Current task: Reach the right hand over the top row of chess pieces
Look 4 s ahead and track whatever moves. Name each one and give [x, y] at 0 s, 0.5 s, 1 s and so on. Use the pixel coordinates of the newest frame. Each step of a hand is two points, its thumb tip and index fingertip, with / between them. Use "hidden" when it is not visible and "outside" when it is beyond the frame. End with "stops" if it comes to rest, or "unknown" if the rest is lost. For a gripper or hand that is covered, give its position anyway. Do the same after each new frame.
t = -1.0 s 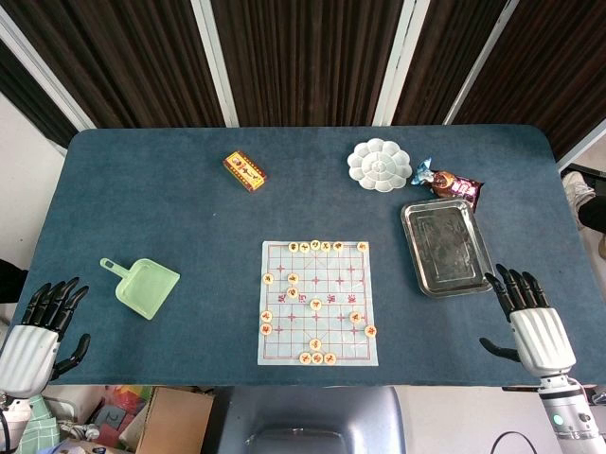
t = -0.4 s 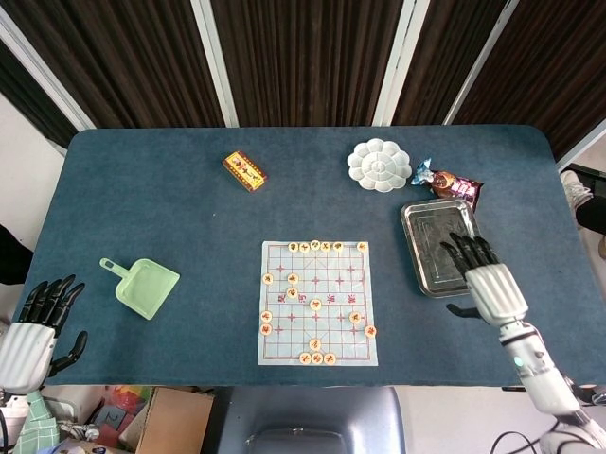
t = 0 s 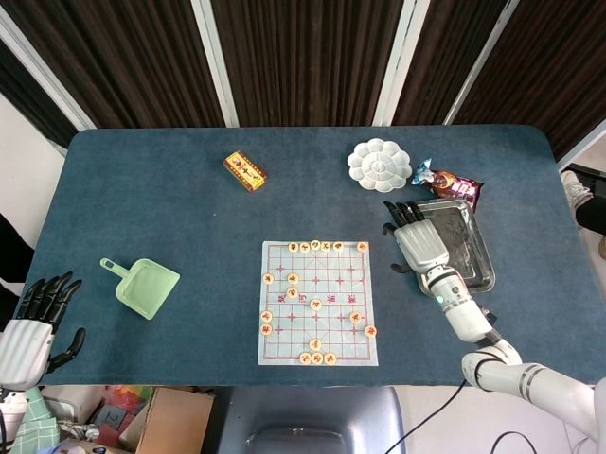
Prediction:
round wooden chess piece with red character: [363, 247] [363, 247] [363, 247] [363, 247] [362, 246] [345, 241] [340, 244] stops
right robot hand: [392, 266]/[384, 233] [369, 256]/[364, 234] [359, 255]/[356, 241] [361, 253]/[359, 240] [360, 252]/[359, 241] [342, 248]/[342, 236] [338, 250]/[336, 238] [335, 251]/[332, 239] [340, 245]/[330, 214]

